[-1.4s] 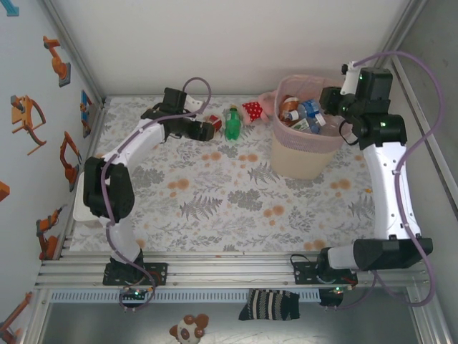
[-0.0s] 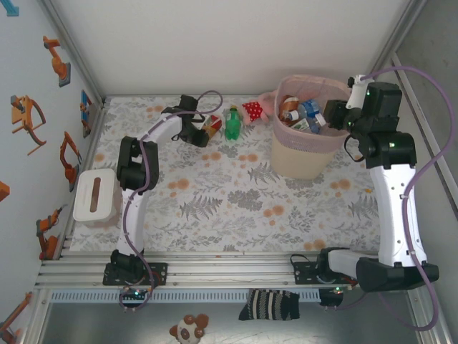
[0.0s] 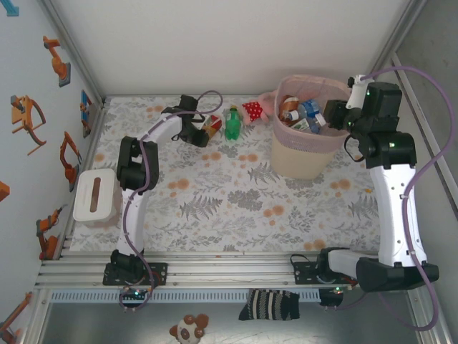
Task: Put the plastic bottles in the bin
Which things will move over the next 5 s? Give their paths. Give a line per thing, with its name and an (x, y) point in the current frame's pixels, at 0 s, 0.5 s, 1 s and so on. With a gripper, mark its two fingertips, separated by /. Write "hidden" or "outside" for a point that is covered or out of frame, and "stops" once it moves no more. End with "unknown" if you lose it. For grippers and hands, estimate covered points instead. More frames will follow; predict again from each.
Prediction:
red-labelled tea bottle: (210, 128) (221, 122) (231, 117) (239, 117) (243, 121) (273, 109) (295, 108) (296, 117) (291, 121) (288, 124) (288, 125)
robot's left gripper: (199, 139)/(205, 141) (201, 142)/(206, 143) (222, 128)/(226, 130) (228, 134)/(232, 139) (229, 136)/(233, 142) (225, 133)/(235, 147) (223, 133)/(233, 147) (220, 136)/(230, 149) stops
robot's right gripper: (329, 106)/(335, 107) (317, 105)/(323, 107) (272, 100)/(284, 105) (246, 104)/(259, 108) (241, 108)/(252, 112) (263, 97)/(275, 101) (310, 87)/(325, 90) (294, 106)/(308, 109) (280, 120)/(294, 121) (278, 111)/(298, 112) (281, 114)/(288, 114)

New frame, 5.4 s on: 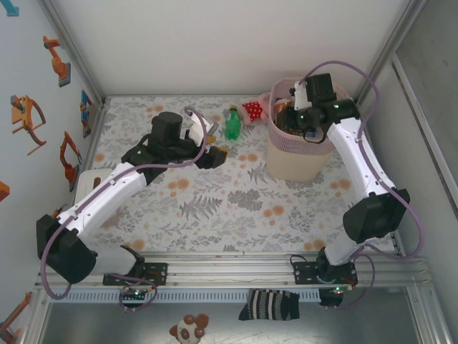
green plastic bottle: (233, 124) (233, 124) (233, 124) (233, 124) (234, 123) (228, 124) (228, 113) (247, 115) (256, 120) (260, 122) (262, 122)
robot's left gripper: (215, 137)/(228, 149) (215, 130)/(229, 138) (213, 124)/(228, 127) (219, 118)/(237, 119) (226, 127)/(241, 129) (222, 132)/(234, 134) (212, 118)/(225, 121) (237, 122)/(245, 132) (248, 128)/(254, 141) (251, 127)/(256, 141) (253, 128)/(258, 142)
robot's right gripper: (279, 123)/(286, 124) (295, 105)/(304, 106) (302, 108)/(311, 109) (303, 110)/(313, 111) (305, 112)/(315, 113) (306, 112)/(316, 113) (294, 106)/(303, 108) (281, 95)/(292, 97) (276, 94)/(286, 98) (276, 92)/(282, 95) (275, 91)/(282, 95)

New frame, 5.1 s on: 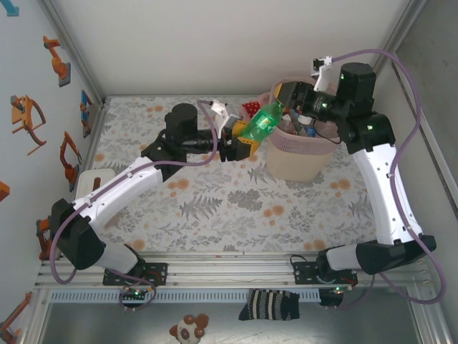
green plastic bottle: (263, 123) (269, 121) (299, 113) (314, 118) (328, 126) (329, 128) (327, 130) (325, 130) (326, 128) stops
robot's left gripper: (253, 128)/(258, 142) (254, 128)/(260, 142) (247, 122)/(257, 141) (244, 123)/(255, 142) (243, 124)/(254, 142) (238, 125)/(250, 143) (229, 122)/(244, 138) (202, 123)/(221, 135) (158, 142)/(185, 147) (127, 172)/(155, 168) (136, 167)/(161, 169)
robot's right gripper: (275, 91)/(282, 95) (277, 91)/(281, 93) (309, 80)/(316, 82) (339, 86)/(348, 87) (330, 98)/(337, 99) (328, 102)/(344, 105) (320, 119)/(330, 122) (321, 115)/(331, 118) (330, 142)/(354, 148) (315, 178)/(341, 184) (311, 175)/(336, 179)

